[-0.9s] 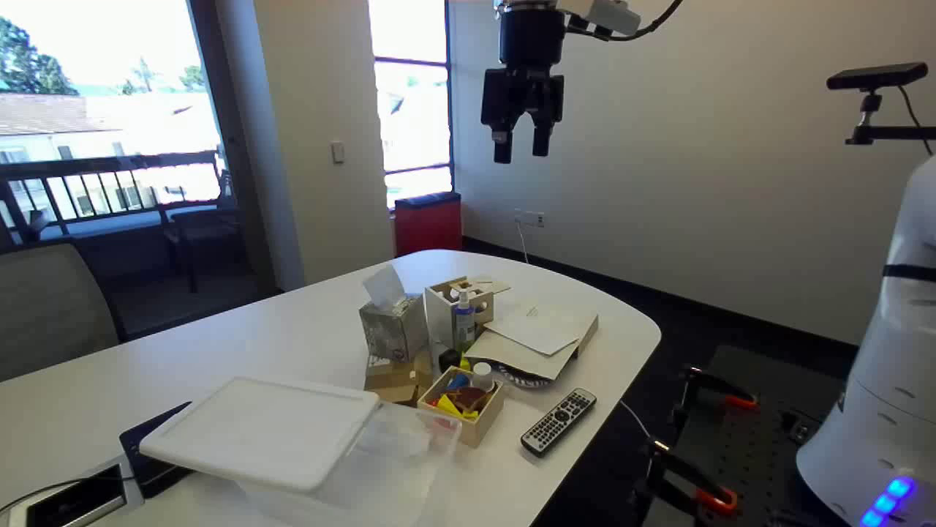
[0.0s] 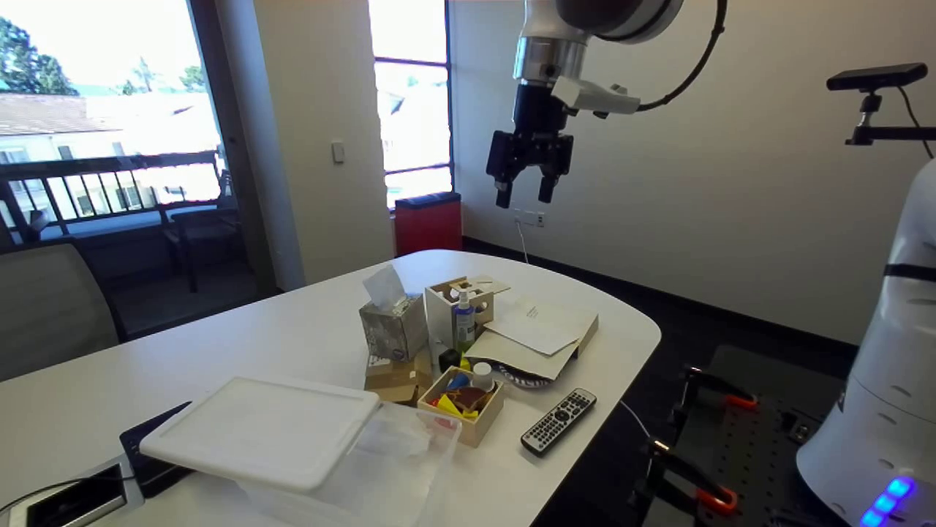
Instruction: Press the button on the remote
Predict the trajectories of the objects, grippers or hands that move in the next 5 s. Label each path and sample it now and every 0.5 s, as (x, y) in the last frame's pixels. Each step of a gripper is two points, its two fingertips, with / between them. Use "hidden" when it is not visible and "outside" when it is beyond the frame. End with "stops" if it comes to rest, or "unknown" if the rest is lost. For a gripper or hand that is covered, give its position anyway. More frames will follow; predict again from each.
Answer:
gripper: (541, 201)/(503, 206) (568, 255)/(539, 258) (565, 306)/(559, 306) (562, 346)/(562, 346) (560, 371)/(560, 371) (566, 392)/(565, 392) (566, 411)/(566, 411) stops

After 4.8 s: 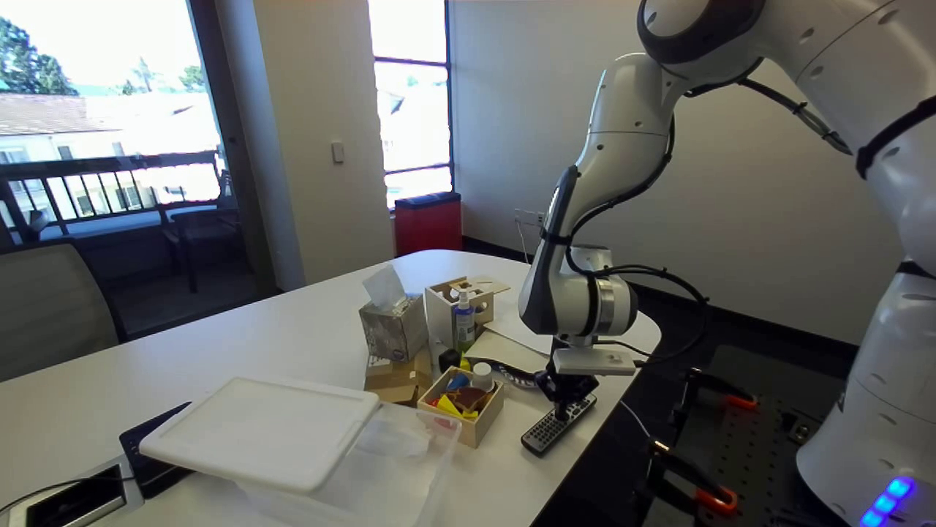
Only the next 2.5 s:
gripper: (561, 414)/(561, 414) (561, 414)/(561, 414) (558, 413)/(557, 413) (544, 397)/(544, 397) (537, 365)/(531, 366) (549, 338)/(520, 341)

